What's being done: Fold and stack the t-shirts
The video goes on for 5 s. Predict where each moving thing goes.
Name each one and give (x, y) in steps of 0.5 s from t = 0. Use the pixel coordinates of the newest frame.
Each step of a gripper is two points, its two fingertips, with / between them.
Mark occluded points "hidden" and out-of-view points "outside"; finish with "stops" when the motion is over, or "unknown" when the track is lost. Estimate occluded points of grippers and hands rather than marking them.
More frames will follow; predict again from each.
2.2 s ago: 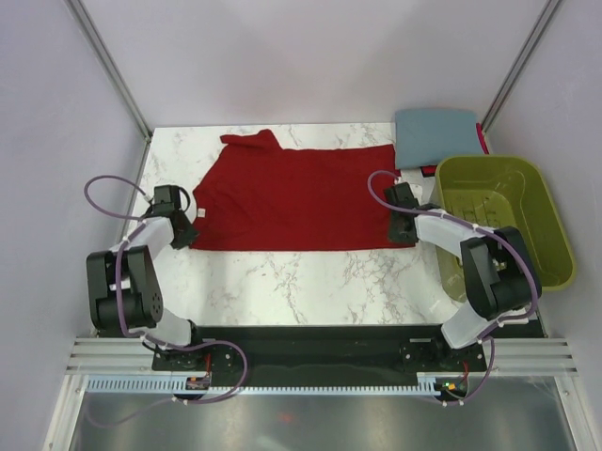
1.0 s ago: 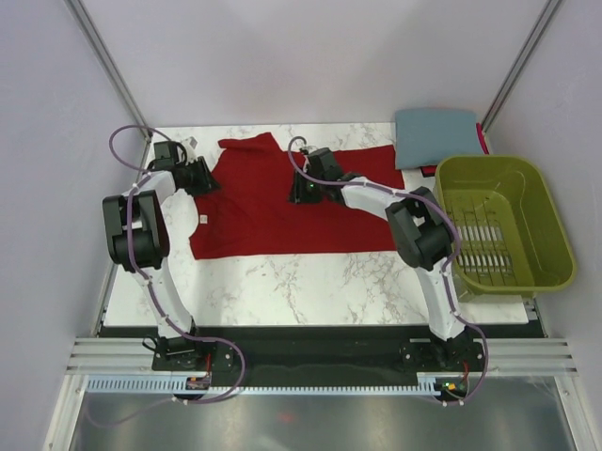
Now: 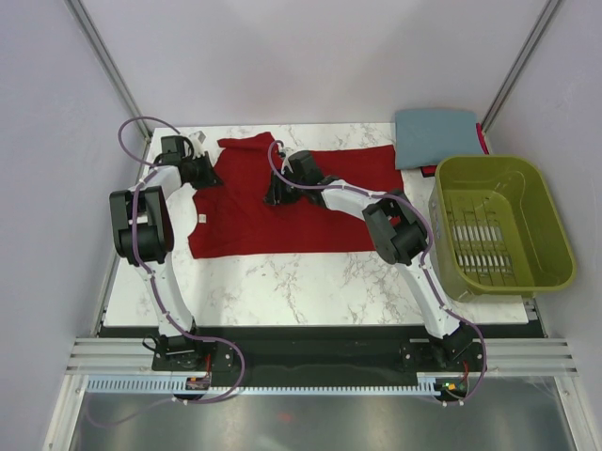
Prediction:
red t-shirt: (299, 200) (299, 199) (299, 198) (300, 197) (300, 197) (300, 197) (297, 200) (286, 208) (280, 214) stops
robot's left gripper: (223, 183)/(223, 183) (226, 170)/(226, 170) (233, 162)/(233, 162) (243, 157)/(243, 157) (234, 176)/(241, 176) (218, 225)/(224, 223) (196, 230)/(203, 229) (182, 245)/(188, 243) (172, 250)/(181, 247) (186, 176)/(198, 172) (184, 152)/(193, 145)
robot's right gripper: (265, 202)/(272, 201) (265, 202)/(272, 201) (271, 202)/(277, 201) (288, 192)/(295, 192) (308, 202)/(315, 202) (358, 229)/(363, 229) (375, 240)/(380, 241) (376, 252)/(381, 253) (381, 256)/(388, 257) (374, 174)/(382, 175) (368, 161)/(377, 162)

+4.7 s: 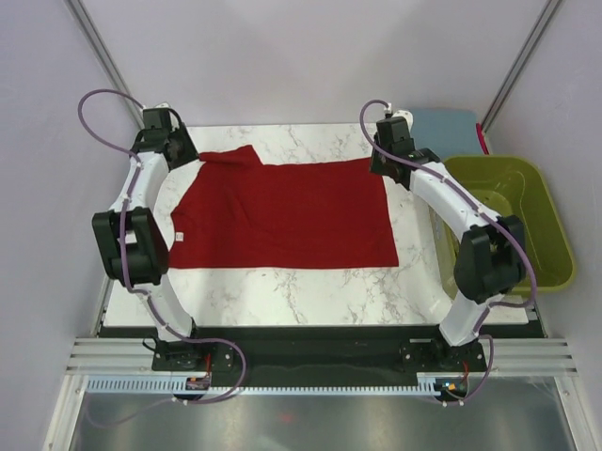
red t-shirt: (280, 214) (280, 214) (280, 214) (280, 214) (280, 214) (280, 213) (281, 214) (283, 220) (283, 226) stops
robot's left gripper: (185, 161)/(196, 156) (187, 154)/(196, 148) (197, 160)/(205, 154) (204, 155)/(206, 154) (206, 150)/(206, 150) (203, 135)/(203, 135) (201, 144)/(201, 144) (191, 165)/(191, 165) (189, 200)/(189, 200) (179, 192)/(179, 192) (182, 218)/(182, 218)
robot's right gripper: (374, 165)/(382, 166) (368, 160)/(376, 161) (372, 155)/(381, 158) (368, 154)/(374, 155) (374, 155)/(374, 155) (377, 155)/(377, 155) (378, 152)/(378, 152) (383, 169)/(383, 169) (388, 187)/(388, 187) (390, 189)/(390, 189) (390, 207)/(390, 207)

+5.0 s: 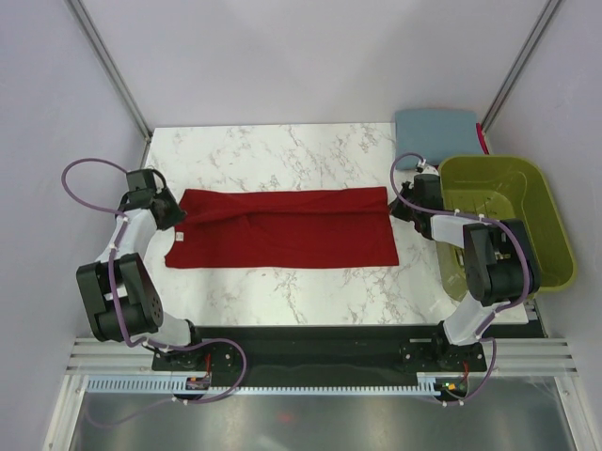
robot's left gripper: (182, 218)/(182, 218) (184, 230)/(184, 230) (180, 234)/(184, 232) (198, 230)/(204, 226) (199, 238)/(205, 235) (209, 203)/(220, 200) (231, 205)/(242, 204) (223, 204)/(235, 204) (228, 205)/(233, 205) (234, 207)/(234, 207) (226, 226)/(237, 224)
robot's right gripper: (390, 207)/(390, 207) (389, 208)/(389, 208) (389, 215)/(392, 216) (376, 212)/(382, 214) (380, 215)/(385, 217) (376, 212)/(383, 214) (377, 200)/(384, 202) (377, 200)/(384, 202) (377, 198)/(385, 200) (379, 191)/(388, 194) (373, 195)/(381, 198)

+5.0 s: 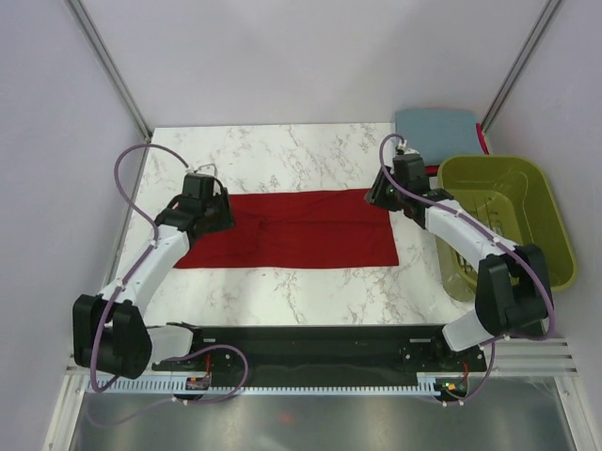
robot's left gripper: (219, 223)/(232, 220) (178, 237)/(186, 231) (188, 248)/(197, 241) (189, 249)/(197, 244) (190, 249)/(194, 247) (191, 249)/(191, 249) (184, 242)/(184, 242) (187, 252)/(194, 246) (196, 257)/(201, 253) stops
robot's right gripper: (365, 198)/(374, 200) (267, 231)/(275, 232) (252, 243)/(261, 243) (249, 243)/(256, 243) (248, 245)/(255, 245) (255, 247)/(255, 247) (256, 245)/(256, 245) (253, 236)/(253, 236) (256, 241)/(256, 241) stops

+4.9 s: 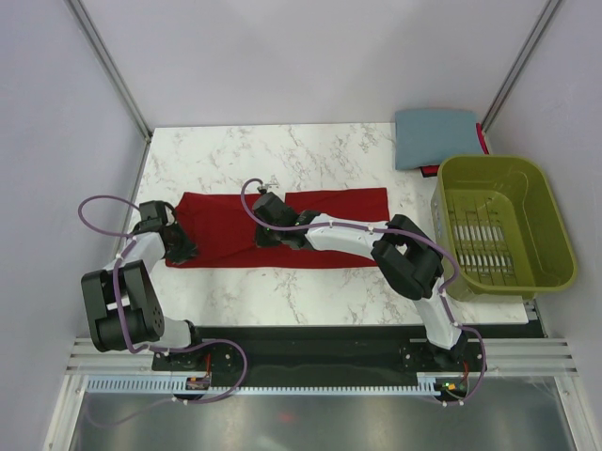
robot's left gripper: (192, 256)/(197, 253) (195, 255)/(197, 254) (196, 255)/(197, 254) (197, 253)/(197, 253) (190, 245)/(190, 245) (199, 249)/(199, 249) (203, 255)/(203, 255) (202, 259)/(202, 259) (204, 260)/(204, 260) (201, 250)/(201, 250) (198, 241)/(198, 241)
robot's right gripper: (256, 241)/(256, 241) (256, 241)/(256, 241) (256, 242)/(256, 242) (256, 242)/(256, 242) (258, 240)/(258, 240) (263, 238)/(263, 238) (266, 238)/(266, 238) (266, 240)/(266, 240) (262, 244)/(265, 244) (263, 239)/(263, 239) (263, 228)/(263, 228)

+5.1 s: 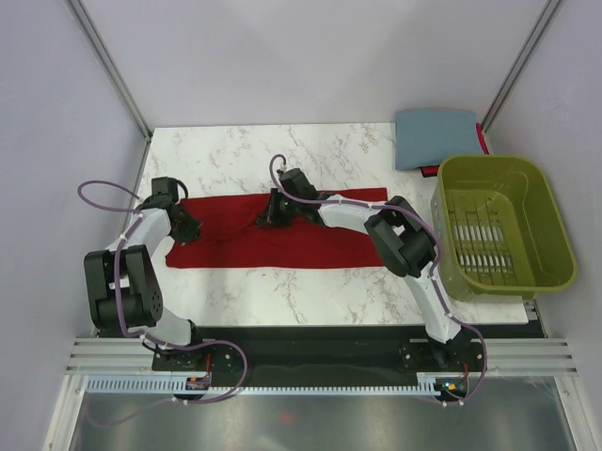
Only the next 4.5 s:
robot's left gripper: (197, 237)/(197, 237) (187, 236)/(190, 233) (204, 225)/(213, 221) (204, 254)/(212, 247) (210, 267)/(219, 259) (213, 262)/(217, 259) (216, 259)/(216, 259) (213, 254)/(213, 254) (212, 255)/(212, 255) (211, 259)/(211, 259)
robot's right gripper: (258, 224)/(258, 224) (244, 210)/(247, 212) (245, 201)/(249, 203) (256, 211)/(266, 213) (255, 220)/(266, 221) (253, 219)/(261, 219) (258, 229)/(266, 229) (261, 228)/(261, 228) (268, 234)/(268, 234) (271, 240)/(271, 240)

